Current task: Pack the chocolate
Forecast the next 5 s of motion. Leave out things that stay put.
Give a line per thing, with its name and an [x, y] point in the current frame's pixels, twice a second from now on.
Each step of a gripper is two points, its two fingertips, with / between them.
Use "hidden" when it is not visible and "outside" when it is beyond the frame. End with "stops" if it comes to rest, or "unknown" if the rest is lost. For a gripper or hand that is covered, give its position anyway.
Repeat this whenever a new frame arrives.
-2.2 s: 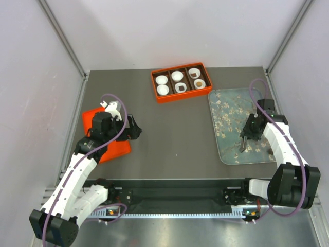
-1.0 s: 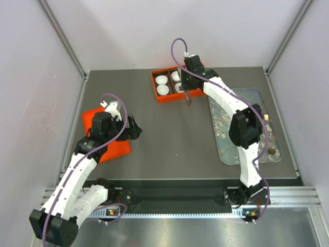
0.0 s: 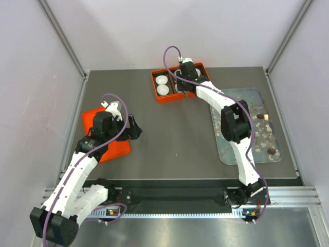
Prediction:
metal tongs: [182, 85] [182, 85] [182, 84] [182, 82] [182, 80] [183, 78] [183, 79] [184, 81] [190, 82] [234, 103] [267, 122]
robot's right gripper: [178, 87]/[183, 87] [178, 86]/[183, 85] [179, 85]/[183, 84] [181, 83]/[185, 82] [181, 83]/[185, 82] [180, 78]/[184, 78] [181, 78]/[185, 78] [181, 82]/[187, 82] [186, 83]/[191, 82] [237, 100]/[243, 102] [264, 124]/[270, 128]

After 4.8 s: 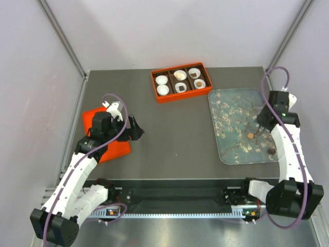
metal tongs: [263, 120] [266, 122] [266, 121] [266, 121] [264, 125] [263, 125] [263, 125] [267, 113] [229, 95] [190, 90] [173, 92]
white chocolate piece: hidden hidden hidden hidden hidden hidden hidden hidden [195, 76] [182, 77] [164, 80]
robot's right gripper: [261, 122]/[266, 125] [263, 125]/[270, 129] [265, 120]/[271, 124] [263, 122]/[269, 125] [261, 124]/[267, 127] [261, 126]/[266, 129] [261, 125]/[266, 128] [263, 118]/[267, 120] [230, 93]/[234, 94] [177, 91]/[181, 91] [171, 95]/[175, 94]

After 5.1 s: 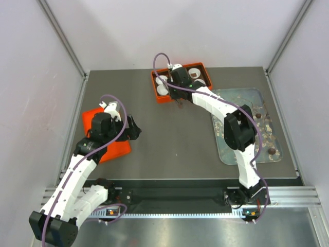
metal tongs: [172, 93] [172, 95] [171, 96] [172, 91] [205, 99] [244, 114] [260, 120] [259, 128] [256, 138] [252, 142] [250, 143]
white chocolate piece: [163, 81] [162, 85] [162, 89] stops
robot's right gripper: [170, 95]/[174, 95] [169, 97]/[173, 95] [168, 98]/[173, 97] [169, 95]/[174, 93] [195, 95]/[200, 94] [246, 119]/[251, 121] [257, 122]/[264, 126] [253, 129]/[259, 133] [249, 139]/[255, 144] [245, 144]/[251, 147] [244, 144]/[250, 147]

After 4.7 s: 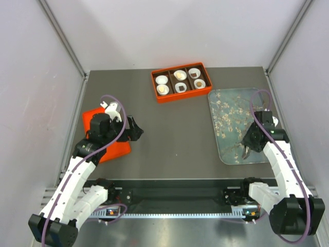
metal tongs: [251, 143] [250, 143] [247, 136] [239, 124] [203, 94] [177, 88] [170, 83] [169, 87] stops
caramel-colored square chocolate: hidden hidden hidden hidden hidden [169, 72] [163, 68] [162, 76] [161, 78] [161, 82] [161, 82]
robot's right gripper: [244, 144]/[250, 147] [244, 144]/[249, 147] [240, 138]/[245, 141] [233, 127]/[238, 129] [201, 99]/[206, 100] [173, 89]/[178, 88] [167, 84]/[171, 84] [165, 90]/[170, 89] stops

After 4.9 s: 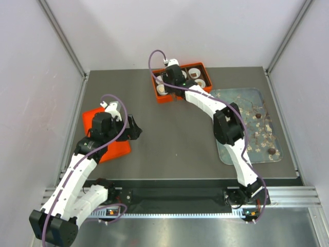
metal tongs: [169, 87] [160, 103] [156, 113] [162, 124] [178, 135] [185, 140] [185, 138] stops
robot's left gripper: [125, 132]/[141, 130] [122, 131]/[138, 129] [116, 129]/[133, 126] [110, 129]/[128, 124] [111, 129]/[129, 125] [111, 130]/[128, 125] [110, 132]/[127, 127] [111, 133]/[128, 128] [121, 133]/[137, 130] [123, 128]/[139, 124] [117, 125]/[131, 120]
robot's right gripper: [166, 88]/[170, 86] [155, 100]/[160, 98] [152, 114]/[157, 113] [161, 128]/[165, 127] [184, 135]/[189, 134] [184, 138]/[190, 138] [180, 138]/[190, 137] [178, 133]/[195, 131] [207, 116]/[225, 119] [212, 121]/[229, 124] [211, 127]/[228, 128]

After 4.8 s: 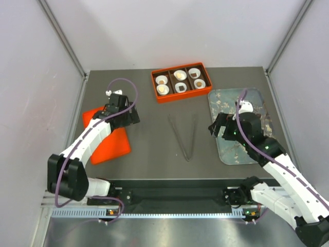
orange box lid: [106, 134] [108, 133] [111, 133] [115, 127] [126, 112] [143, 119] [159, 128] [163, 128] [165, 128] [156, 117] [145, 103]
robot's left gripper: [121, 125]/[137, 120] [116, 131]/[127, 126] [125, 128]/[127, 127] [131, 120]/[131, 120] [136, 110]/[136, 110] [146, 118]/[146, 118] [164, 130]/[164, 130] [165, 133]/[165, 133] [166, 133]/[166, 133] [163, 130]/[163, 130] [148, 81]/[148, 81]
robot's right gripper: [210, 127]/[228, 128] [209, 126]/[226, 127] [210, 128]/[227, 129] [204, 128]/[219, 129] [185, 106]/[198, 101] [183, 101]/[189, 82] [188, 101]/[189, 81] [188, 103]/[186, 84] [183, 104]/[180, 87] [183, 101]/[182, 95] [179, 91]/[178, 90]

